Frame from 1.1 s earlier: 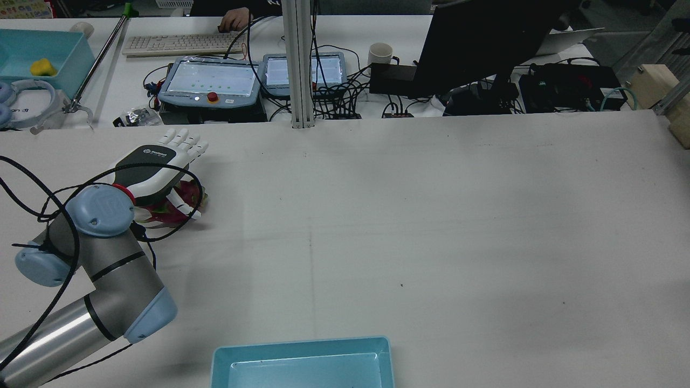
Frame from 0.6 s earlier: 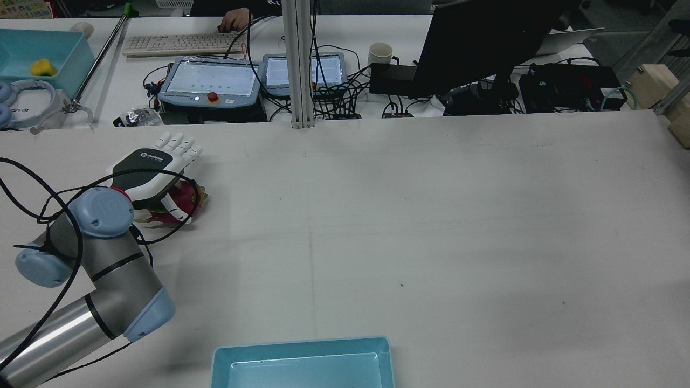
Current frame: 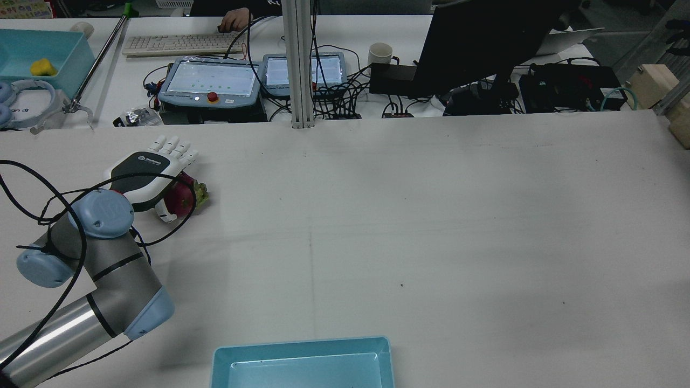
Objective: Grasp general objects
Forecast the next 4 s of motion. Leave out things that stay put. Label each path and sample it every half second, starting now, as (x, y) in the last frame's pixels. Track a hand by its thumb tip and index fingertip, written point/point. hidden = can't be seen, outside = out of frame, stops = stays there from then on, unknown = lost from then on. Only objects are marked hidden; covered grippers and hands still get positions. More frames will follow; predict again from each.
pink dragon fruit: (178, 195) (178, 195) (182, 194) (213, 188) (270, 207) (327, 246) (343, 309) (325, 361) (307, 378)
five-fingered robot hand: (174, 218)/(195, 154) (174, 217)/(190, 169) (180, 217)/(190, 171) (210, 214)/(221, 165) (265, 234)/(285, 182) (315, 278)/(350, 219) (323, 340)/(372, 280) (299, 387)/(355, 337) (264, 387)/(355, 351)

